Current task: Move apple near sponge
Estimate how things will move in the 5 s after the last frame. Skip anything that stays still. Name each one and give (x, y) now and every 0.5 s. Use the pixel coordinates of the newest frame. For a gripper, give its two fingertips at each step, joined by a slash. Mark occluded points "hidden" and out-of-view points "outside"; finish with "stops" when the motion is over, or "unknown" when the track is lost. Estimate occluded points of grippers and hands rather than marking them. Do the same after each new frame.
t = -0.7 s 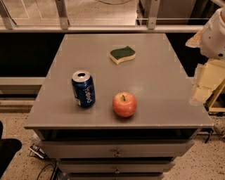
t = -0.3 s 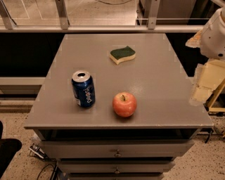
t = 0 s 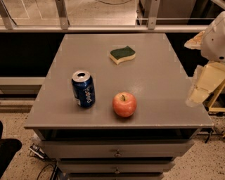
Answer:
robot gripper: (185, 45)/(189, 104) (179, 55)/(179, 111) (169, 64)/(166, 116) (156, 72)/(154, 120) (145, 77)/(145, 124) (136, 79)/(139, 126) (130, 82)/(134, 126) (124, 86)/(128, 123) (119, 92)/(121, 116) (118, 92)/(120, 116) (117, 89)/(119, 112)

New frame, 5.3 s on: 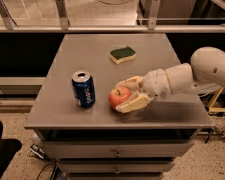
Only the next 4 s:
red apple: (121, 99) (127, 80) (135, 62) (146, 51) (154, 45) (154, 49) (154, 53) stops
robot gripper: (116, 86)/(118, 109) (123, 69)/(124, 89) (131, 52)/(132, 69) (143, 42)/(142, 57) (152, 36)/(149, 50) (153, 40)/(149, 54) (154, 44)/(149, 58) stops

